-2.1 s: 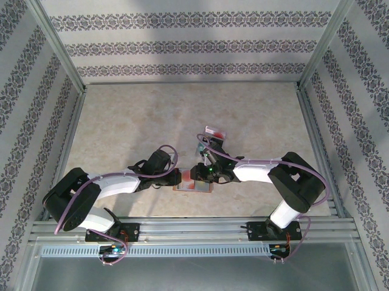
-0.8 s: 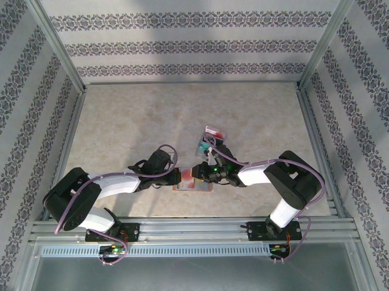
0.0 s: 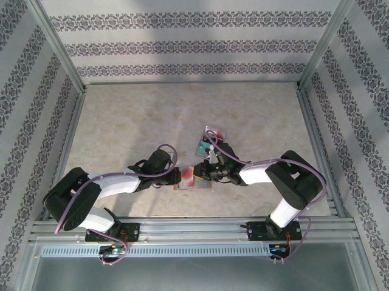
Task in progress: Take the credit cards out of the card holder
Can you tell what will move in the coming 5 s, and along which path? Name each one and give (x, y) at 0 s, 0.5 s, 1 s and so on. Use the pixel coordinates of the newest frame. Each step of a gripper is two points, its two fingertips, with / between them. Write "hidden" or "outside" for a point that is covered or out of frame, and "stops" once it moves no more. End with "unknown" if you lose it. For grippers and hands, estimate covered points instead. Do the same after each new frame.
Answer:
brown card holder: (193, 178) (193, 178) (193, 178) (194, 178) (194, 179) (194, 179) (196, 178) (197, 177) (198, 177) (201, 178) (204, 179)
red and white credit card: (187, 177) (188, 176) (189, 176) (189, 177) (189, 177) (189, 177) (191, 177) (192, 176) (194, 176) (197, 177) (199, 178)
robot's left gripper: (180, 178)/(180, 178) (181, 178)/(181, 178) (180, 174)/(180, 174) (183, 176)/(184, 176) (186, 177)/(186, 177) (186, 177)/(186, 177) (187, 176)/(187, 176) (186, 176)/(186, 176) (185, 177)/(185, 177) (183, 178)/(183, 178) (187, 172)/(187, 172)
robot's right gripper: (191, 173)/(193, 174) (194, 172)/(195, 173) (195, 173)/(195, 173) (195, 173)/(195, 173) (194, 173)/(195, 173) (192, 174)/(194, 175) (195, 173)/(195, 173) (197, 173)/(198, 173) (199, 173)/(200, 173) (203, 174)/(204, 175) (205, 175)/(205, 175)

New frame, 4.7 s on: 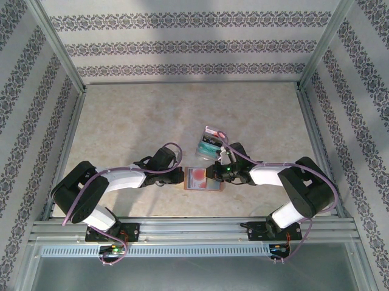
robot's left gripper: (183, 178)/(183, 178) (195, 168)/(195, 168) (195, 174)/(195, 174) (195, 174)/(195, 174) (195, 174)/(195, 174) (195, 174)/(195, 174) (195, 174)/(195, 174) (195, 174)/(195, 174) (194, 174)/(195, 174) stops

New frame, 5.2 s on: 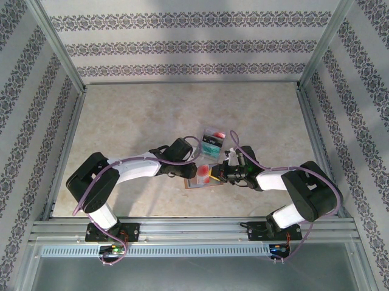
brown card holder: (204, 176) (204, 176) (202, 176) (200, 175) (198, 175) stops
red and white credit card: (203, 174) (203, 174) (203, 174) (202, 173) (205, 162) (209, 147) (213, 134) (214, 129) stops
robot's left gripper: (192, 172)/(195, 173) (195, 176)/(197, 177) (196, 176)/(197, 177) (193, 175)/(195, 175) (188, 172)/(190, 173) (184, 165)/(190, 168) (172, 157)/(191, 164) (159, 156)/(180, 159) (153, 157)/(174, 157) (152, 156)/(173, 155) (153, 155)/(173, 154)
robot's right gripper: (209, 173)/(209, 174) (208, 174)/(209, 174) (205, 174)/(206, 175) (205, 174)/(206, 174) (208, 170)/(208, 170) (214, 150)/(214, 150) (216, 132)/(216, 132) (217, 128)/(217, 127) stops

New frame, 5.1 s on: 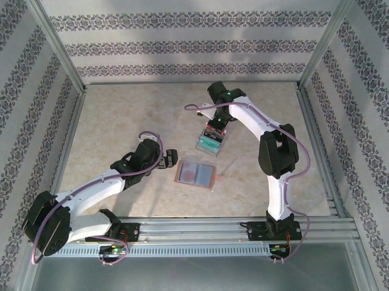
brown card holder: (195, 175) (195, 175) (195, 175) (195, 175) (195, 175) (195, 175) (198, 177) (202, 177) stops
red and white credit card: (189, 173) (189, 173) (189, 173) (189, 173) (189, 173) (189, 174) (192, 175) (195, 176) stops
robot's left gripper: (153, 155)/(173, 154) (152, 154)/(172, 153) (138, 159)/(157, 152) (132, 160)/(150, 152) (133, 162)/(151, 153) (133, 162)/(151, 154) (132, 161)/(151, 152) (132, 157)/(151, 149) (132, 156)/(151, 148) (147, 156)/(167, 153) (177, 166)/(187, 168)
robot's right gripper: (216, 128)/(216, 128) (216, 125)/(218, 123) (203, 154)/(211, 151) (185, 173)/(198, 169) (181, 174)/(195, 170) (184, 174)/(191, 172) (189, 177)/(194, 175) (196, 177)/(205, 173) (207, 175)/(215, 172) (221, 177)/(226, 177) (218, 169)/(223, 169)

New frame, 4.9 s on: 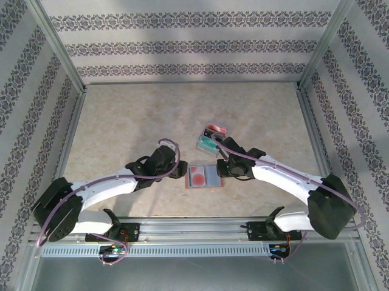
red and white credit card: (198, 176) (198, 176) (198, 176) (199, 176) (199, 176) (200, 175) (201, 174) (203, 174) (205, 174) (204, 174) (206, 170)
robot's left gripper: (171, 163)/(184, 165) (189, 172)/(192, 173) (191, 173)/(194, 174) (192, 173)/(194, 174) (192, 174)/(193, 174) (193, 174)/(193, 174) (192, 173)/(192, 173) (192, 173)/(192, 173) (198, 168)/(199, 169) (198, 172)/(199, 173) (197, 172)/(198, 172)
robot's right gripper: (221, 170)/(226, 170) (207, 171)/(211, 172) (203, 174)/(207, 175) (204, 176)/(208, 178) (203, 176)/(205, 177) (204, 175)/(205, 176) (206, 172)/(207, 173) (210, 174)/(211, 174) (209, 173)/(209, 173) (205, 171)/(207, 172) (205, 174)/(206, 174)

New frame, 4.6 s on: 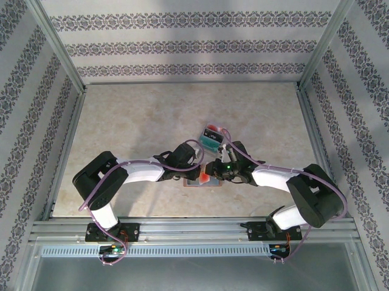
red and white credit card: (204, 174) (207, 169) (209, 164) (211, 151) (213, 136) (215, 121) (216, 125) (217, 127) (217, 127) (218, 127) hidden
robot's left gripper: (199, 172)/(199, 173) (195, 171)/(197, 172) (192, 166)/(195, 167) (191, 170)/(194, 170) (186, 167)/(188, 168) (182, 163)/(192, 166) (168, 156)/(188, 160) (157, 155)/(178, 157) (153, 156)/(174, 157) (152, 155)/(173, 156) (146, 158)/(167, 156)
robot's right gripper: (204, 172)/(206, 173) (206, 173)/(206, 173) (210, 166)/(210, 166) (215, 142)/(215, 142) (218, 130)/(218, 130) (217, 124)/(218, 123) (216, 125)/(216, 125) (219, 126)/(219, 126) (218, 128)/(219, 126) (217, 128)/(220, 125) (212, 129)/(222, 123)

